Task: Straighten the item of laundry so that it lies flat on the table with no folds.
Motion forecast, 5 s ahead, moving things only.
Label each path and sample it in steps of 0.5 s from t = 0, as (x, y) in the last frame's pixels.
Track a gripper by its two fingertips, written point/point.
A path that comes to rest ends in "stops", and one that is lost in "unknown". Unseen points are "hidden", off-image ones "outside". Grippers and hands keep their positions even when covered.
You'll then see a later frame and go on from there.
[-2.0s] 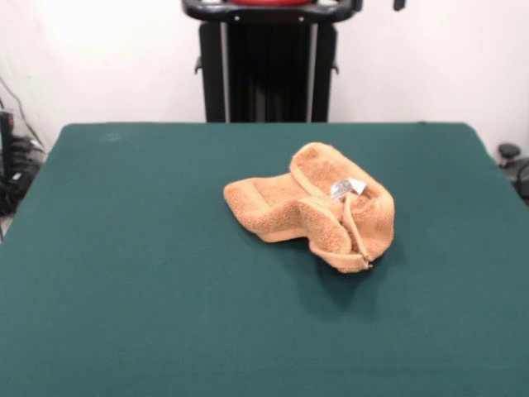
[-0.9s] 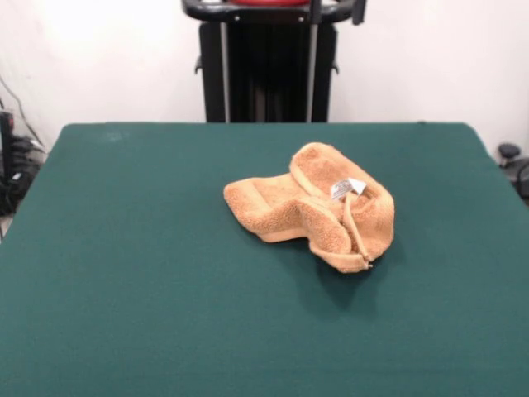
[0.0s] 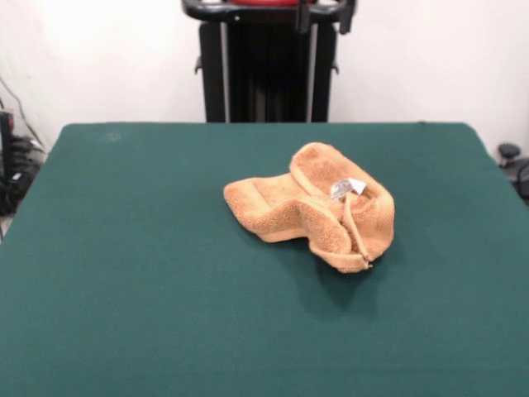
red robot gripper with black fingers: (302, 33)/(344, 33) (300, 33)/(342, 33) (299, 36)/(342, 36) (285, 57)/(327, 58) (273, 68)/(313, 69) (271, 71)/(310, 73) (272, 75)/(311, 76) (271, 82)/(309, 82) (269, 92)/(308, 92) (266, 103)/(306, 102) (270, 115)/(308, 113)

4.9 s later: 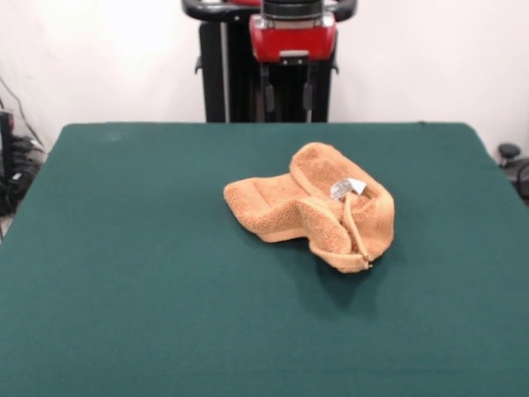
red robot gripper with black fingers: (269, 112)/(308, 109) (270, 128)/(309, 127) (270, 149)/(312, 146) (264, 163)/(307, 160) (270, 176)/(317, 173) (293, 198)/(342, 195) (310, 218)/(356, 213) (307, 219)/(353, 214) (305, 229)/(350, 224) (304, 236)/(349, 230) (301, 242)/(347, 236)

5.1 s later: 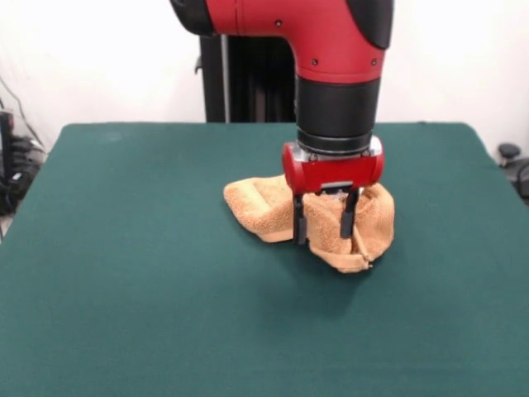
red robot gripper with black fingers: (300, 244)/(345, 238) (295, 250)/(339, 245) (295, 256)/(338, 251) (295, 256)/(338, 252) (288, 259)/(332, 255) (287, 265)/(332, 260) (294, 271)/(339, 265) (301, 275)/(345, 269) (304, 275)/(347, 268) (315, 272)/(337, 269) (321, 271)/(332, 270)

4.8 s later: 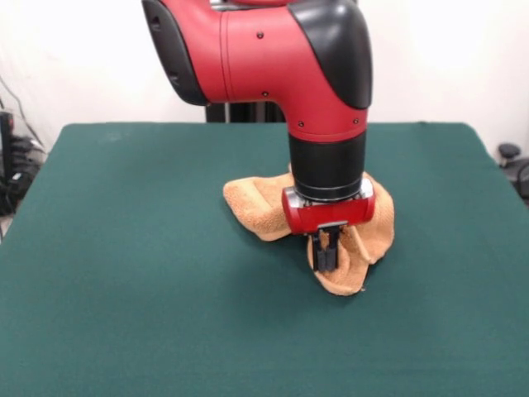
red robot gripper with black fingers: (321, 270)/(331, 270) (321, 271)/(332, 270) (313, 273)/(342, 269) (307, 274)/(349, 268) (307, 275)/(350, 268) (321, 285)/(364, 274) (330, 289)/(372, 277) (337, 291)/(379, 278) (345, 293)/(386, 277) (362, 288)/(377, 280) (362, 285)/(377, 277)

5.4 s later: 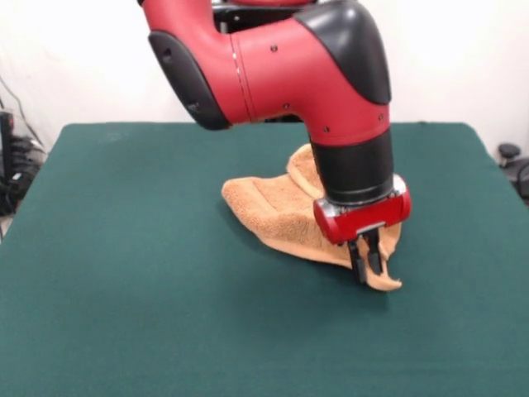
orange towel: (324, 215) (329, 205) (342, 200) (347, 172) (338, 142) (305, 128) (254, 121) (204, 121) (166, 118) (101, 118) (53, 143)
red robot gripper with black fingers: (362, 282)/(378, 274) (355, 236)/(372, 228) (339, 176)/(358, 167) (325, 87)/(346, 77) (313, 15)/(336, 9) (285, 0)/(309, 0) (231, 0)/(255, 0) (182, 0)/(206, 0) (136, 0)/(160, 0) outside outside

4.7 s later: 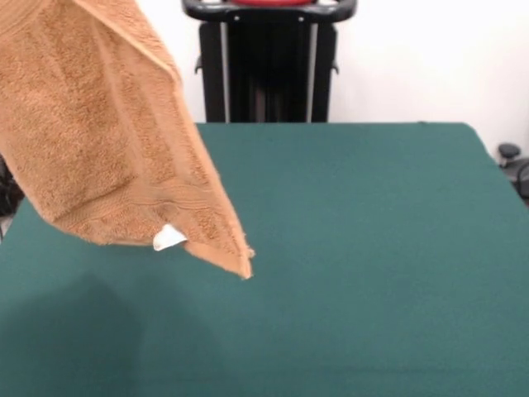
orange towel: (85, 118) (39, 154) (9, 196) (2, 250) (2, 288) (7, 276) (42, 219) (76, 213) (84, 207) (106, 199) (153, 186)
red robot gripper with black fingers: outside outside outside outside outside outside (5, 2)/(21, 2) (56, 23)/(91, 24) (69, 32)/(105, 33) (116, 19)/(149, 21) (169, 9)/(198, 11)

